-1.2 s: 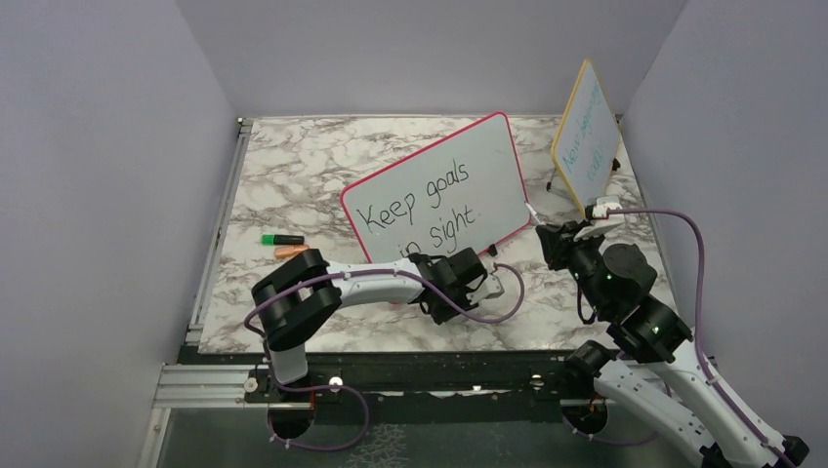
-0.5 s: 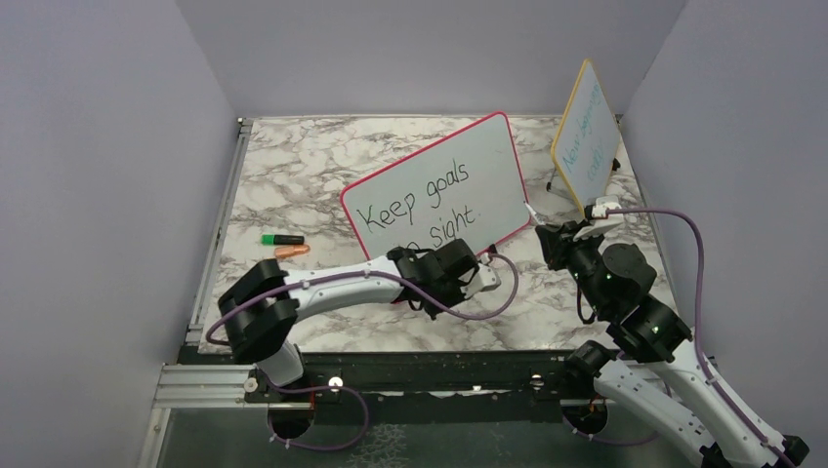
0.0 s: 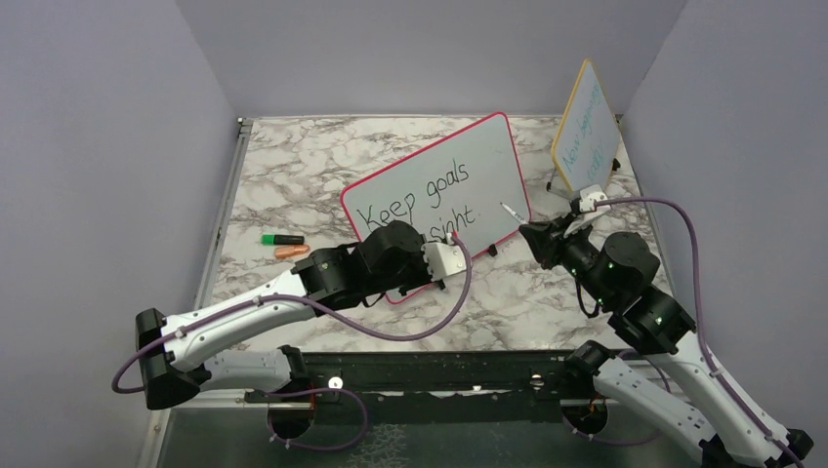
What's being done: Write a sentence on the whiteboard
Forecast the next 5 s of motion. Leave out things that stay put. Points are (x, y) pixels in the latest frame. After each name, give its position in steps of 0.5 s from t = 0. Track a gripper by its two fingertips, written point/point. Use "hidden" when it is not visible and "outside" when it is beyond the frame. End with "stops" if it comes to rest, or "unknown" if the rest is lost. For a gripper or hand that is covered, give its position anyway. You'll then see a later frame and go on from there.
white marker pen: (525, 224) (487, 246) (471, 257) (468, 261) (468, 261) (467, 261) (466, 261) stops
robot's right gripper: (522, 225)/(526, 223) (484, 245)/(486, 242) (472, 262)/(473, 258) (470, 263)/(471, 259) (469, 263)/(471, 259) (469, 262)/(471, 259) (467, 262)/(469, 259) (466, 264)/(467, 260) (463, 262)/(464, 259) (457, 264)/(458, 261) (453, 267)/(454, 264)

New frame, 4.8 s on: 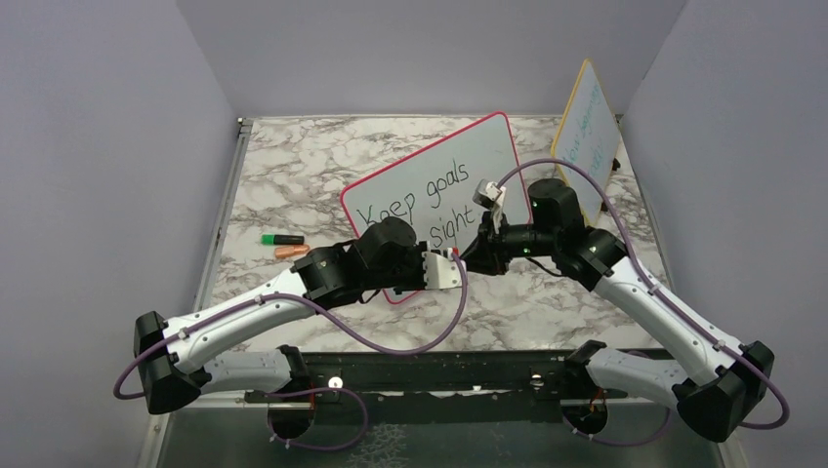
white marker pen: (461, 261) (461, 262) (458, 269) (458, 269) (458, 269) (458, 268) (458, 266) (469, 254) (515, 249) (519, 271) (518, 281)
black marker cap: hidden hidden hidden hidden hidden hidden hidden (453, 242) (498, 242) hidden (515, 262)
robot's left gripper: (434, 266)/(435, 269) (452, 267)/(452, 267) (432, 243)/(435, 268) (438, 262)/(438, 284) (440, 272)/(440, 280) (436, 278)/(436, 280) (433, 278)/(433, 280) (429, 273)/(429, 275) (401, 196)/(421, 232) (315, 176)/(360, 192) (278, 204)/(323, 207)
robot's right gripper: (455, 265)/(456, 262) (449, 270)/(450, 268) (457, 266)/(458, 263) (459, 268)/(460, 265) (459, 270)/(460, 267) (453, 274)/(454, 271) (448, 273)/(449, 270) (446, 269)/(447, 266) (498, 247)/(502, 246) (519, 267)/(523, 268) (516, 274)/(537, 283)

